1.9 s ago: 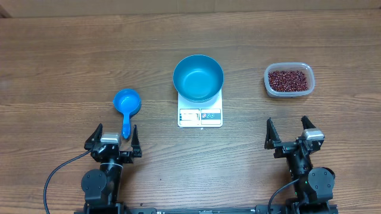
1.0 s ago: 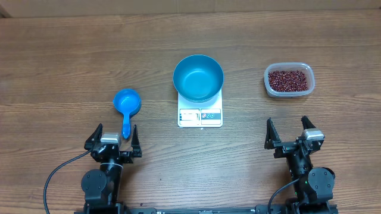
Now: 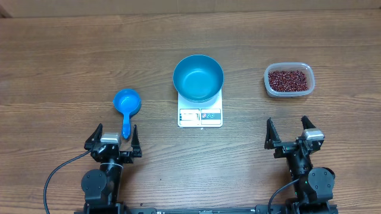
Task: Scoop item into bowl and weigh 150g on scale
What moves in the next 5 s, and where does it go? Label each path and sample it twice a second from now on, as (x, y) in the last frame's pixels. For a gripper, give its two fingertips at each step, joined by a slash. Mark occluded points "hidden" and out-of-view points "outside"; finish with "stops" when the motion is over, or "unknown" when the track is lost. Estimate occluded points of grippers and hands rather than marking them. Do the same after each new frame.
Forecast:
robot's left gripper: (103, 125)/(135, 126) (103, 125)/(135, 126) (103, 125)/(135, 126) (103, 125)/(135, 126) (97, 126)/(130, 126) (98, 129)/(129, 126) (84, 128)/(119, 123) (79, 102)/(115, 97) (95, 106)/(126, 101) (100, 107)/(129, 103) (101, 104)/(129, 100)

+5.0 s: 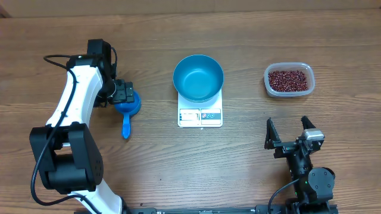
blue plastic scoop: (127, 108) (127, 108) (127, 108) (127, 108) (127, 108) (127, 110) (129, 109) (123, 77) (119, 79) (116, 82) (115, 82)
robot's left gripper: (101, 104)/(129, 100) (102, 104)/(130, 101) (105, 109)/(132, 106) (113, 106)/(123, 105) (110, 110)/(128, 107) (119, 107)/(120, 107) (120, 107)/(120, 107) (113, 80)/(113, 80) (111, 86)/(111, 86) (106, 90)/(106, 89) (106, 89)/(106, 89)

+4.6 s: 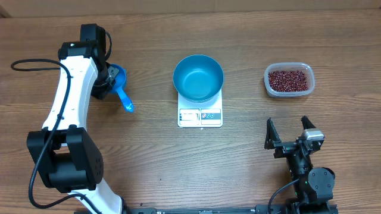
blue plastic scoop: (115, 83) (115, 82) (115, 82) (118, 75) (143, 51) (170, 22) (183, 15) (196, 14) (203, 14) (205, 16) (206, 17)
robot's left gripper: (106, 90)/(106, 90) (106, 89)/(106, 89) (106, 89)/(106, 89) (107, 88)/(107, 87) (133, 62)/(133, 62) (161, 29)/(161, 29) (181, 23)/(181, 23) (195, 28)/(195, 27) (196, 28)/(196, 28) (201, 30)/(201, 30) (201, 31)/(201, 30)
robot's right gripper: (270, 122)/(302, 118) (274, 118)/(308, 114) (294, 108)/(331, 111) (276, 52)/(313, 49) (246, 26)/(275, 18) (244, 15)/(264, 17) (233, 18)/(251, 21) (207, 31)/(224, 30) (213, 31)/(220, 30) (214, 30)/(219, 30) (218, 29)/(218, 29)

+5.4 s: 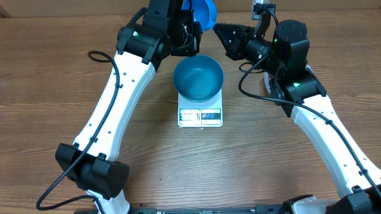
blue plastic scoop: (206, 17) (222, 15) (248, 14) (276, 17) (301, 22) (311, 29) (314, 30) (316, 32) (317, 29) stops
robot's left gripper: (200, 31)/(200, 31) (198, 50)/(199, 13) (173, 31)/(188, 1) (164, 41)/(191, 29) (155, 53)/(156, 53) (174, 57)/(174, 57) (215, 76)/(215, 76) (216, 106)/(216, 106) (211, 118)/(211, 118) (208, 117)/(208, 117) (207, 119)/(207, 119)
robot's right gripper: (218, 29)/(218, 29) (224, 27)/(224, 27) (256, 20)/(256, 20) (279, 29)/(279, 29) (298, 33)/(298, 33) (311, 41)/(311, 41) (314, 42)/(314, 42) (314, 42)/(314, 42) (315, 39)/(315, 39) stops

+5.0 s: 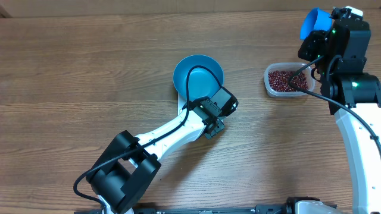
robot's left gripper: (207, 119)/(207, 119) (208, 115)/(208, 115) (206, 115)/(206, 115) (205, 114)/(205, 115) (204, 116)/(204, 116) (204, 116)/(204, 116) (206, 123)/(206, 123) (212, 110)/(212, 110) (181, 95)/(211, 110) (168, 95)/(199, 106) (167, 99)/(197, 112)

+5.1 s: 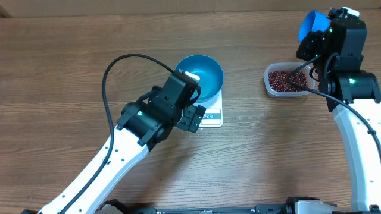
blue plastic scoop: (316, 30) (316, 30) (314, 33) (311, 42) (309, 53) (307, 66) (307, 71) (304, 74) (301, 77) (297, 78) (293, 77)
robot's right gripper: (313, 39)/(313, 39) (313, 39)/(313, 39) (313, 39)/(313, 39) (309, 50)/(309, 50) (307, 61)/(307, 61) (306, 73)/(306, 73) (310, 75)/(310, 75) (305, 76)/(305, 76) (302, 79)/(302, 79) (293, 79)/(293, 79) (289, 79)/(289, 79)

